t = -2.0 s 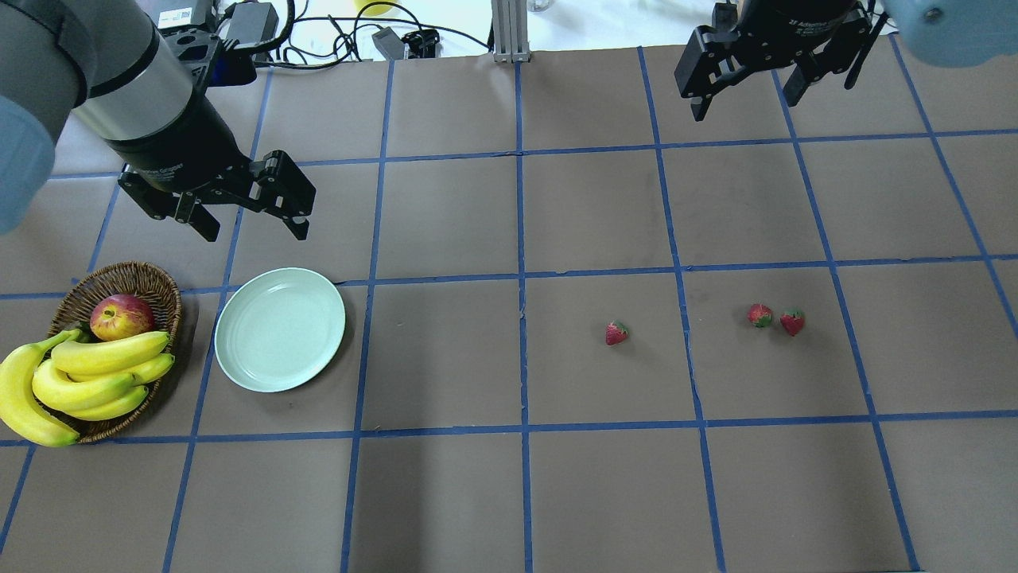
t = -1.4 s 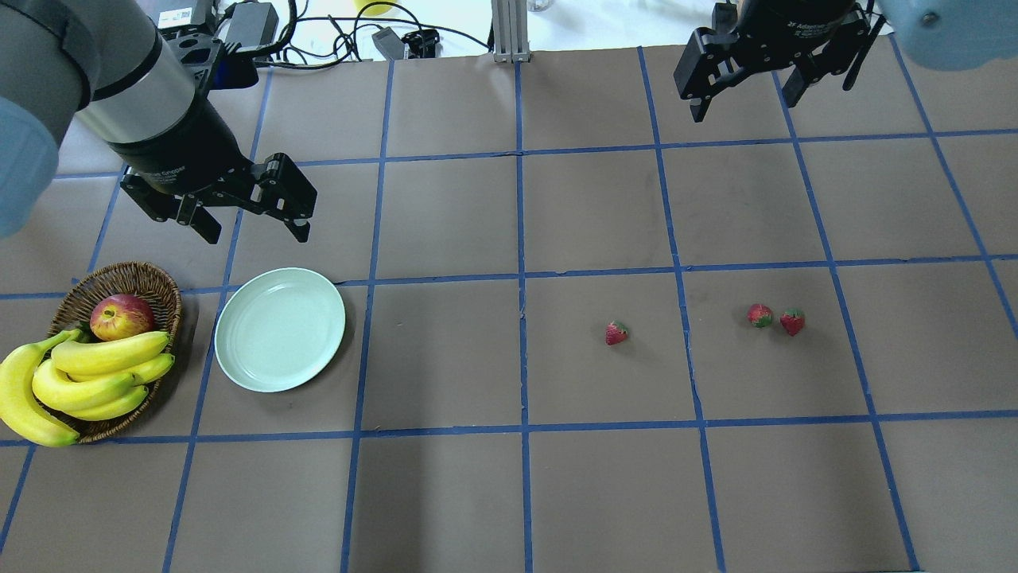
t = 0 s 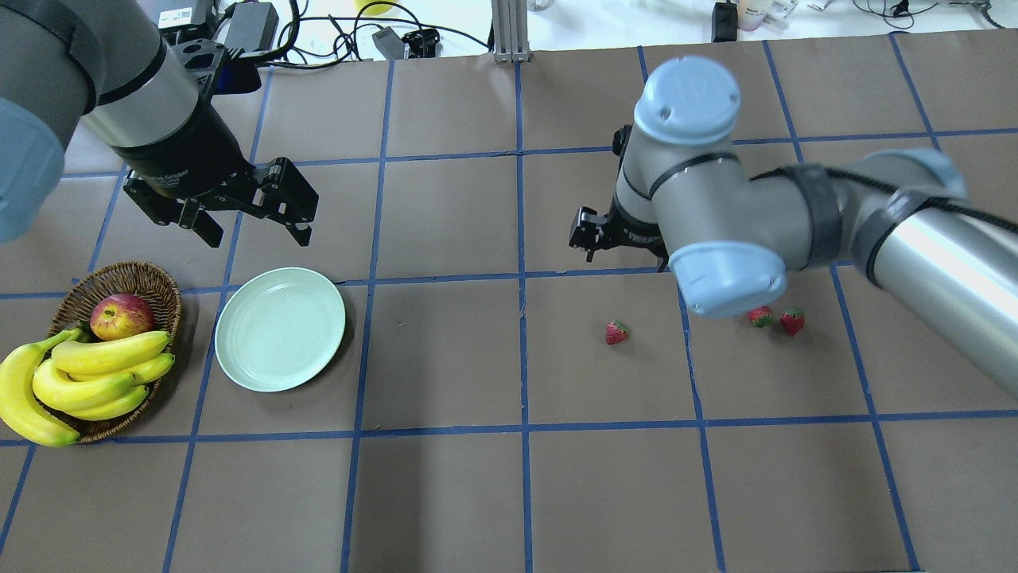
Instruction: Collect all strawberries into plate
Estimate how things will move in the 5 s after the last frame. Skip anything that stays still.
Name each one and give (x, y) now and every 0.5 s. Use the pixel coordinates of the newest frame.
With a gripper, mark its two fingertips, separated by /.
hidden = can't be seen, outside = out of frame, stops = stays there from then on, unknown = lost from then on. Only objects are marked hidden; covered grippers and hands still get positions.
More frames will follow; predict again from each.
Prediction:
red strawberry: (616, 333) (616, 333) (616, 333) (616, 333) (593, 307) (528, 288) (428, 312) hidden hidden (455, 296) (455, 296)
robot's right gripper: (593, 255)/(657, 265) (592, 319)/(649, 336) (590, 325)/(641, 343) (600, 329)/(627, 339) (588, 308)/(606, 315) (475, 287)/(496, 291) (418, 316)/(438, 319) (422, 334)/(456, 337) (444, 301)/(503, 307) (602, 257)/(666, 262) (713, 293)/(774, 284)

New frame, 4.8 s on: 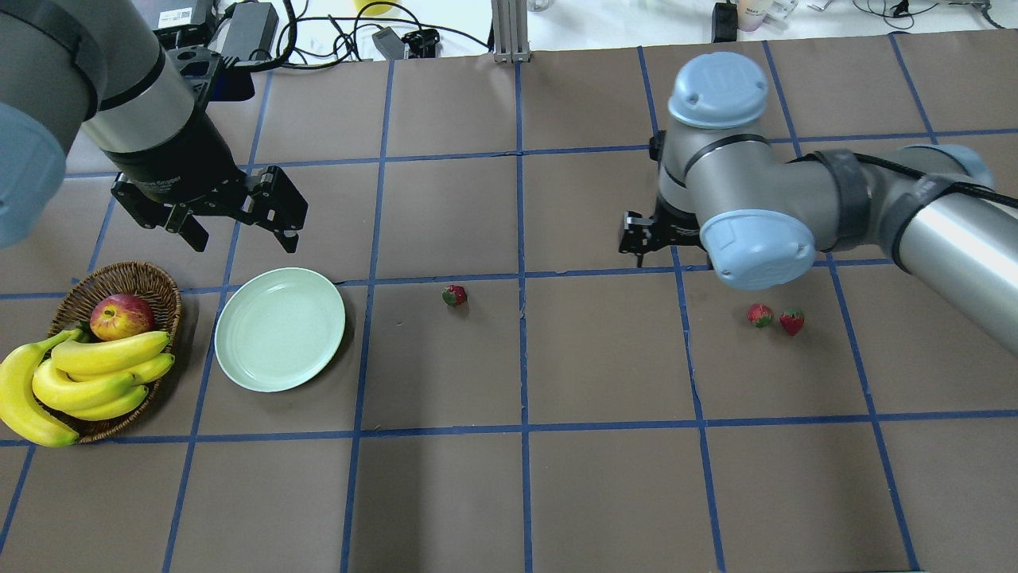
red strawberry: (760, 315) (760, 315) (760, 315) (759, 315) (756, 308) (692, 276) (561, 292) (489, 323) (480, 339) stops
robot's right gripper: (684, 276)/(748, 273) (722, 302)/(778, 289) (725, 310)/(774, 297) (724, 322)/(770, 309) (744, 307)/(764, 303) (689, 272)/(709, 272) (531, 289)/(552, 293) (472, 331)/(491, 336) (468, 344)/(491, 350) (502, 306)/(560, 319) (698, 266)/(763, 270)

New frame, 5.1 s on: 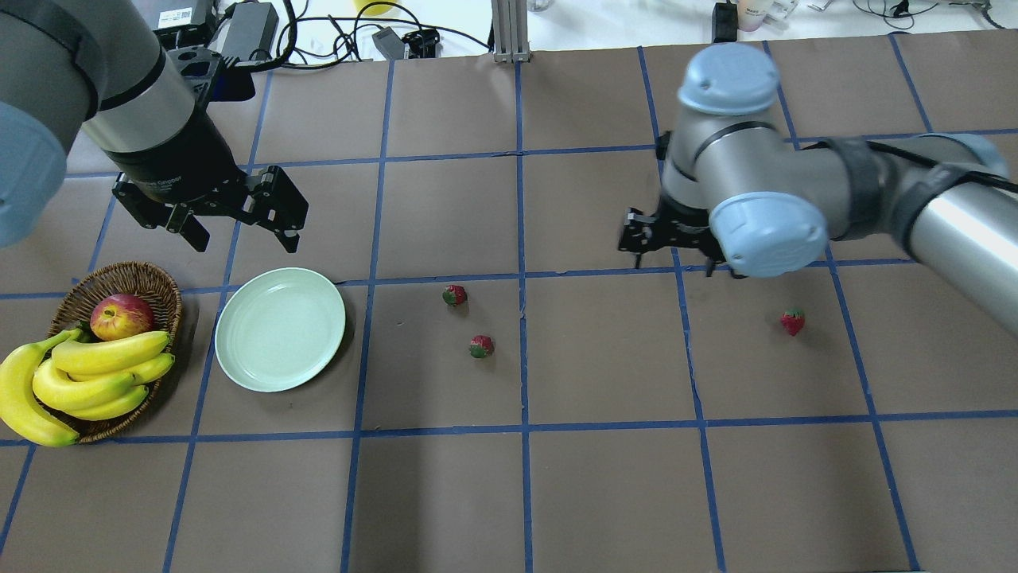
red strawberry: (792, 322) (792, 322) (792, 322) (792, 322) (756, 295) (707, 270) (528, 284) (457, 319) (444, 332) (451, 334) (456, 334)
robot's right gripper: (717, 270)/(783, 273) (761, 305)/(822, 310) (760, 313)/(817, 316) (768, 318)/(802, 318) (779, 305)/(800, 304) (695, 265)/(717, 267) (510, 269)/(530, 276) (446, 314)/(465, 321) (437, 325)/(456, 333) (422, 318)/(465, 339) (498, 276)/(559, 294)

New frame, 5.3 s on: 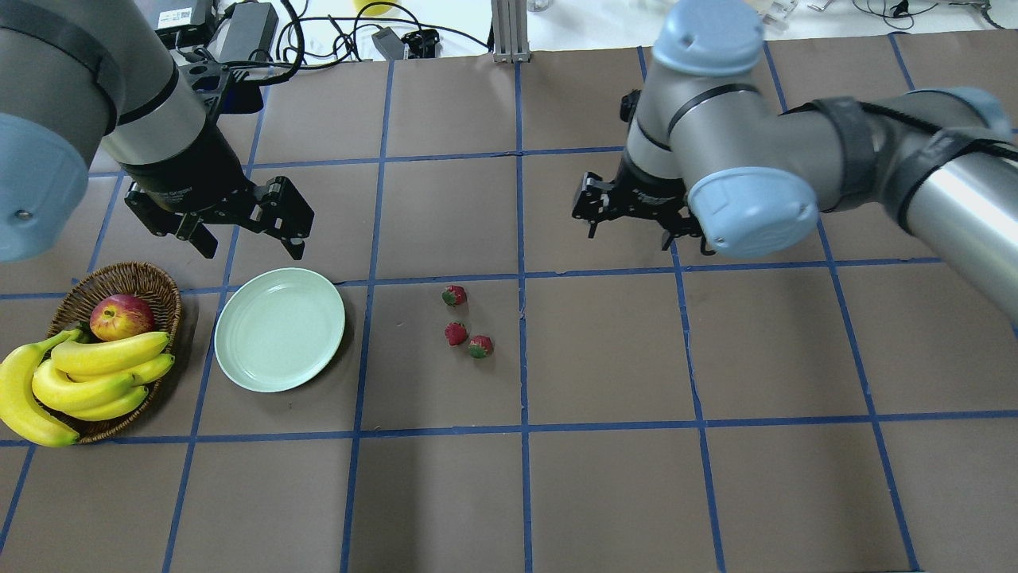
red strawberry: (455, 296) (455, 296) (455, 296) (455, 296) (455, 296) (455, 296) (455, 296) (457, 299) (455, 284) (400, 261) (308, 255)
robot's left gripper: (218, 253)/(298, 253) (232, 256)/(309, 252) (279, 267)/(352, 256) (347, 279)/(412, 271) (392, 273)/(450, 266) (424, 276)/(478, 272) (431, 282)/(479, 278) (460, 292)/(469, 291) (461, 279)/(468, 279) (415, 240)/(422, 240) (299, 246)/(305, 247)
robot's right gripper: (592, 232)/(659, 244) (704, 155)/(784, 162) (742, 115)/(831, 117) (747, 116)/(836, 109) (751, 123)/(842, 115) (728, 113)/(820, 107) (725, 117)/(815, 112) (730, 117)/(819, 112) (760, 136)/(849, 134) (782, 145)/(874, 138) (712, 138)/(795, 123)

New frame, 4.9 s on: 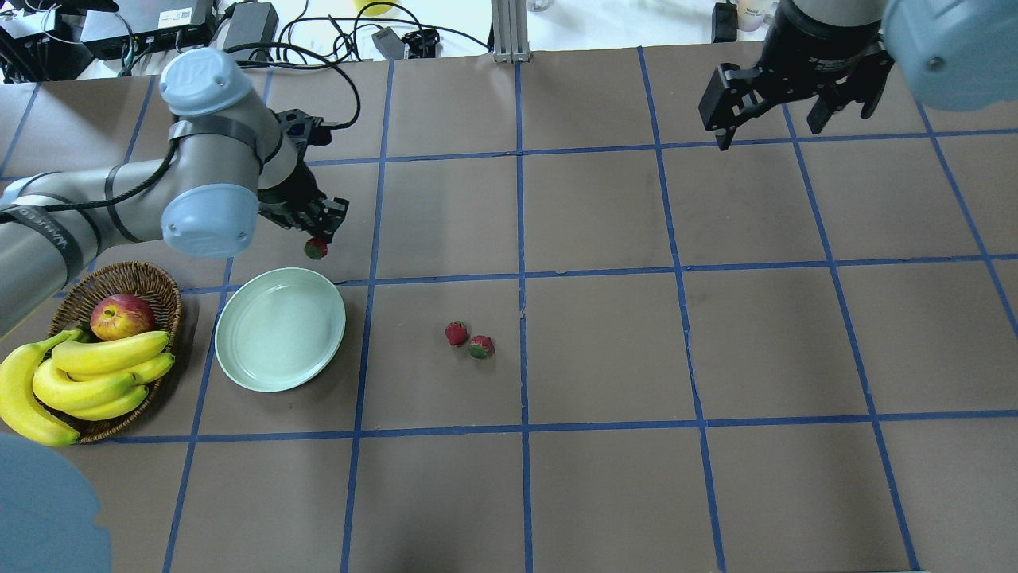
red strawberry: (316, 247) (261, 299) (264, 312) hidden hidden hidden hidden hidden hidden hidden hidden
robot's left gripper: (317, 240)/(323, 240) (266, 292)/(272, 293) (263, 293)/(275, 294) (256, 277)/(303, 282) (340, 281)/(394, 276) (402, 305)/(455, 298) (418, 326)/(463, 319) (433, 335)/(457, 332) (425, 326)/(465, 318) (426, 324)/(469, 315) (439, 334)/(472, 326)
robot's right gripper: (721, 141)/(805, 126) (694, 131)/(775, 117) (694, 126)/(777, 118) (695, 124)/(779, 118) (697, 126)/(782, 119) (688, 130)/(771, 125) stops

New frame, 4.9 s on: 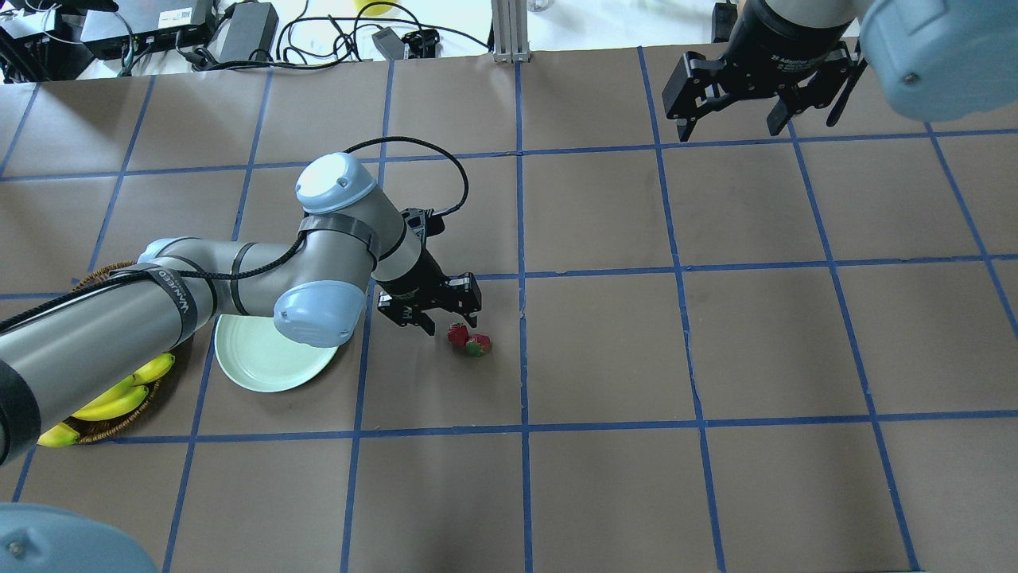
red strawberry: (458, 334) (458, 334) (456, 334) (462, 332) (474, 327) (480, 332) (480, 334) (480, 334) (481, 334) (478, 326) (466, 299)
robot's left gripper: (435, 331)/(473, 323) (437, 337)/(473, 329) (438, 339)/(473, 331) (449, 341)/(465, 337) (455, 322)/(457, 322) (456, 310)/(459, 309) (456, 319)/(494, 300) (458, 338)/(503, 310) (470, 352)/(507, 329) (482, 346)/(498, 336) (462, 311)/(479, 302)

